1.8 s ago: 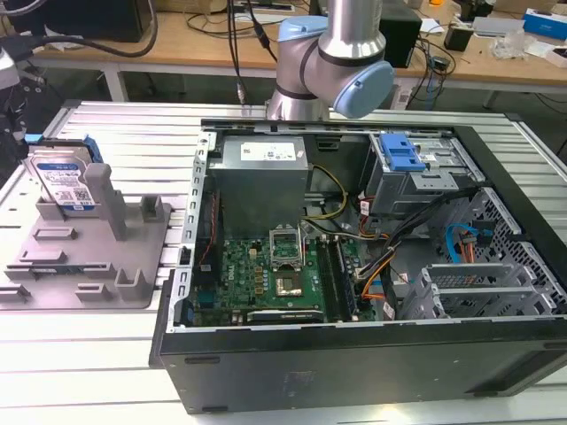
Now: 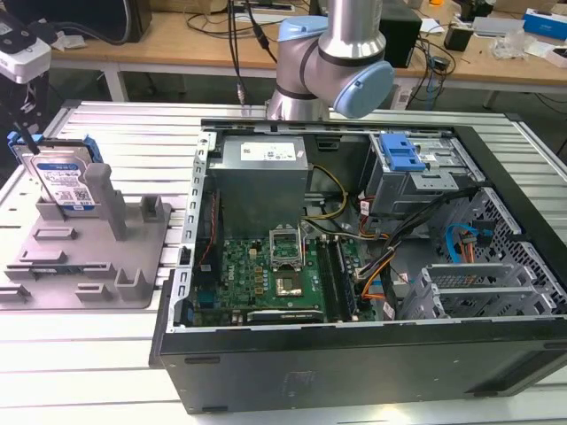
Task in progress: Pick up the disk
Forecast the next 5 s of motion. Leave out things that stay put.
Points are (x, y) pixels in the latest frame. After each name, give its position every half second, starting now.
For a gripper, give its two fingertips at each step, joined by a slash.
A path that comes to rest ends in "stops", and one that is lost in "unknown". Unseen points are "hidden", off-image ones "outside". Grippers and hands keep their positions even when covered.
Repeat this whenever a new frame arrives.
black robot gripper: (37, 153)/(2, 161) (39, 152)/(3, 162) (40, 150)/(4, 164) (42, 149)/(6, 165) (41, 149)/(8, 167) (40, 149)/(10, 169) (40, 149)/(12, 171) (40, 149)/(15, 172) (40, 149)/(17, 173) (41, 146)/(20, 171) (45, 140)/(26, 163)

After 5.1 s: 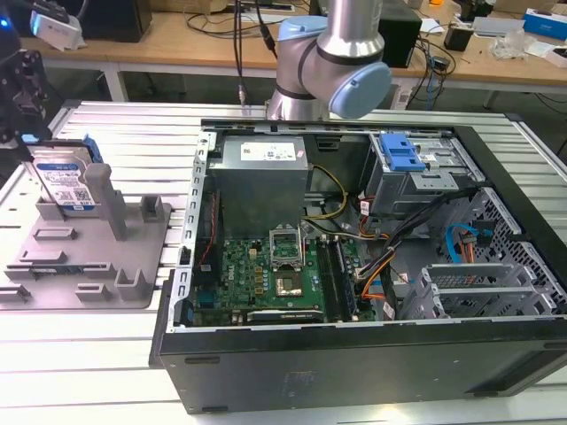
black robot gripper: (45, 139)/(27, 162) (50, 128)/(33, 151) (43, 123)/(24, 146) (36, 121)/(17, 144) (36, 123)/(18, 146) (37, 124)/(20, 147) (38, 126)/(23, 150) (40, 130)/(25, 153) (41, 134)/(27, 156) (43, 137)/(28, 159) (44, 139)/(30, 161)

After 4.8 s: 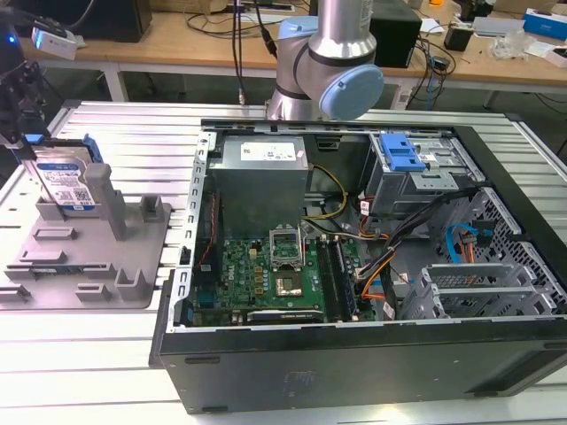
hard disk in blue caddy: (63, 175) (63, 175) (63, 175) (63, 175) (63, 175) (63, 175) (63, 175) (63, 175) (63, 175) (59, 166) (53, 154)
black robot gripper: (43, 138)/(29, 160) (44, 140)/(30, 162) (44, 143)/(32, 164) (44, 145)/(33, 165) (44, 148)/(35, 166) (43, 151)/(36, 167) (43, 153)/(37, 167) (43, 154)/(37, 167) (43, 155)/(37, 167) (37, 144)/(32, 157) (30, 131)/(25, 143)

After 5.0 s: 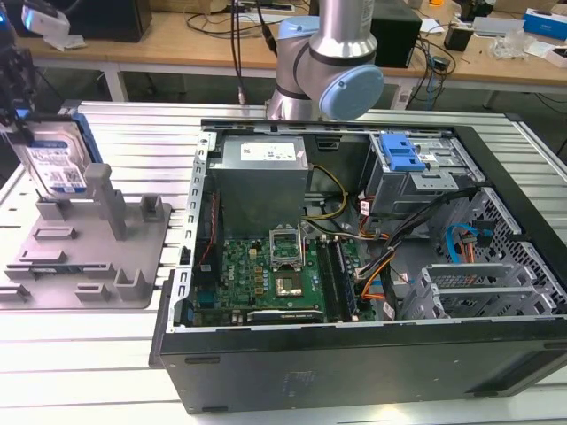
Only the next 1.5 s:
hard disk in blue caddy: (53, 154) (46, 137) (38, 119) (30, 101)
black robot gripper: (30, 131)/(25, 143) (18, 110)/(12, 123) (8, 89)/(4, 101) (0, 67)/(0, 80)

